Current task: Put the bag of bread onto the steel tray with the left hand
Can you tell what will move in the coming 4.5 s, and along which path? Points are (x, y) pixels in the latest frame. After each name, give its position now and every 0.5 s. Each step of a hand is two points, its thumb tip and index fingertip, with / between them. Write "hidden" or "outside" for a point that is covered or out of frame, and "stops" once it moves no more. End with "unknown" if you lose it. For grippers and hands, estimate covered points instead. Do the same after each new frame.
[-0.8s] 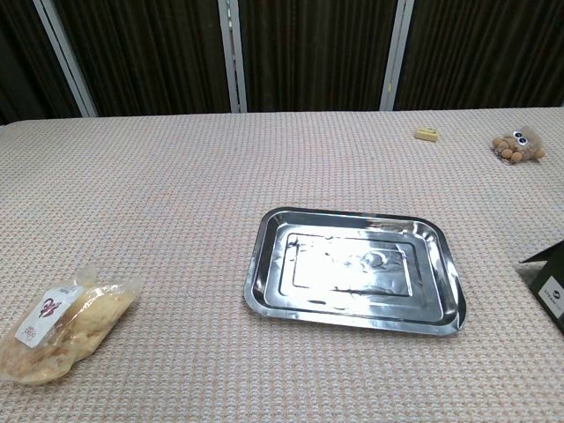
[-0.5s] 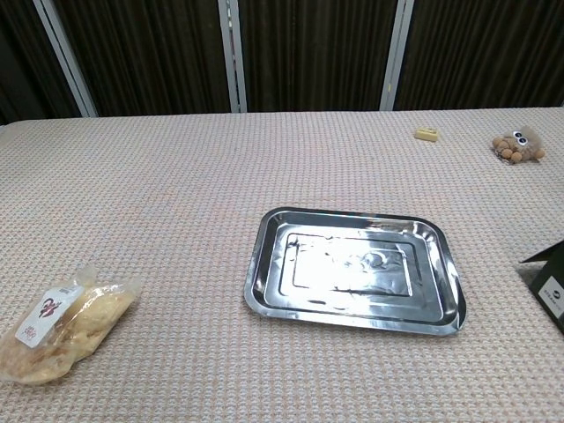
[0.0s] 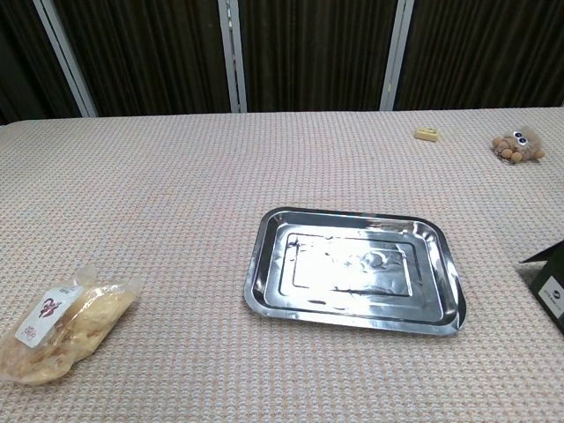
bag of bread: (64, 328) (64, 328) (64, 328) (64, 329) (80, 311) (123, 248) (239, 218) (311, 239) (334, 254) (334, 256)
five-fingered robot hand: outside outside outside (5, 381)/(100, 268) (51, 353)/(112, 275) (102, 281)/(143, 223) (221, 245)/(255, 197) (303, 248)/(345, 179) (263, 228)/(305, 131) outside

